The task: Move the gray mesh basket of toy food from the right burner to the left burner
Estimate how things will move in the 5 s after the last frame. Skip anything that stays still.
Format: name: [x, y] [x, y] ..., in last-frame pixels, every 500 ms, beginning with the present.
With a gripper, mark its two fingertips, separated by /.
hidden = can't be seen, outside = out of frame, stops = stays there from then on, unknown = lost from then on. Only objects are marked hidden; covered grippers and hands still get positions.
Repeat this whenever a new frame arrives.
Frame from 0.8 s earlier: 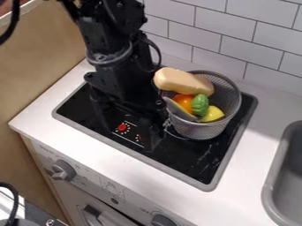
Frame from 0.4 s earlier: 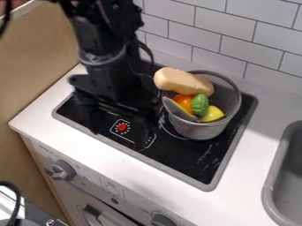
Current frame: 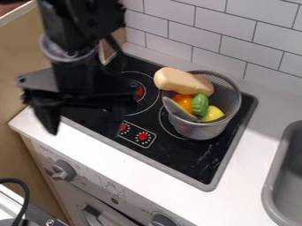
black robot gripper: [53, 134]/[112, 137] [66, 147]/[119, 127] [87, 150]/[133, 116] [120, 136]/[157, 103] [148, 130]/[176, 98] [175, 136]/[195, 102] [190, 139]/[208, 104] [191, 140]/[207, 107] [192, 142]/[206, 110] [192, 143]/[205, 113] [191, 139]/[201, 116]

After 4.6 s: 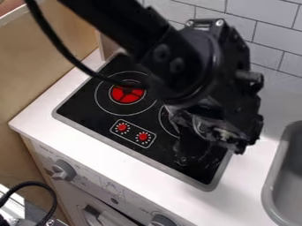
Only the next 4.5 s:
gray mesh basket of toy food: hidden hidden hidden hidden [194, 93] [166, 86] [143, 80] [137, 78] [130, 76] [123, 74]
black robot gripper: [193, 143]/[205, 114] [191, 138]/[200, 116] [189, 133]/[196, 119] [185, 123]/[189, 114] [163, 111]/[168, 104] [133, 101]/[138, 94] [112, 92]/[118, 85] [106, 90]/[112, 84] [101, 89]/[106, 82] [95, 87]/[100, 81]

